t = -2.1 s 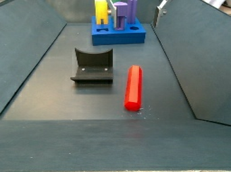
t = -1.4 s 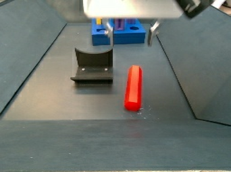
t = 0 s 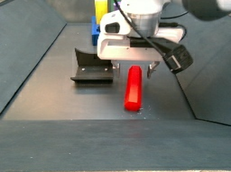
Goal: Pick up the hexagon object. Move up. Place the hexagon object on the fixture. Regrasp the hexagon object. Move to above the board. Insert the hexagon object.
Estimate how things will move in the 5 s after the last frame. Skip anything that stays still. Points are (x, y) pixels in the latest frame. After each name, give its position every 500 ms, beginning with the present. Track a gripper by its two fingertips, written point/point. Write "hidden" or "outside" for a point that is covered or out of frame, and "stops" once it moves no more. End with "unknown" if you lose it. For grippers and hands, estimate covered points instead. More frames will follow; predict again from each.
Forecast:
red hexagonal peg: (134, 88) (134, 88) (134, 88) (133, 85) (134, 82) (135, 74) (136, 62) (138, 46) (135, 36) (131, 28) (120, 27)
gripper: (120, 76)/(146, 77) (120, 81)/(145, 82) (127, 82)/(139, 82) (127, 81)/(138, 81) (127, 78)/(139, 78) (127, 68)/(140, 68) (128, 58)/(140, 59) (129, 43)/(143, 44) (131, 26)/(146, 27) (122, 27)/(136, 27) (111, 28)/(125, 28)

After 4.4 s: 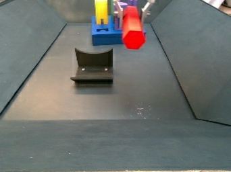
red hexagonal peg: (133, 28) (122, 27) (112, 27) (103, 22) (99, 20) (96, 21) (95, 27) (95, 42) (94, 53) stops
gripper: (124, 26)/(139, 27) (113, 27)/(127, 28) (105, 28)/(119, 29) (97, 15)/(110, 16) (90, 12)/(103, 13) (88, 10)/(101, 10) (89, 12)/(102, 12) (89, 31)/(101, 31) (85, 43)/(106, 44) (80, 32)/(107, 34) (77, 14)/(106, 15)

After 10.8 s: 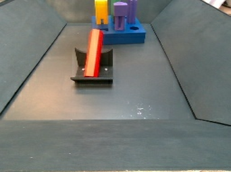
red hexagonal peg: (93, 54) (93, 54) (93, 54) (93, 54) (93, 53) (92, 49) (87, 32) (84, 15) (83, 1) hidden hidden
gripper: outside outside (79, 14)/(108, 12) (80, 29)/(107, 28) (81, 41)/(107, 40) (86, 38)/(98, 37) (82, 20)/(94, 20) (79, 2)/(92, 1) outside outside outside

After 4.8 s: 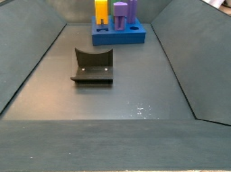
red hexagonal peg: hidden hidden hidden hidden hidden hidden (135, 0) (137, 1) (136, 8) (136, 10) (135, 12)

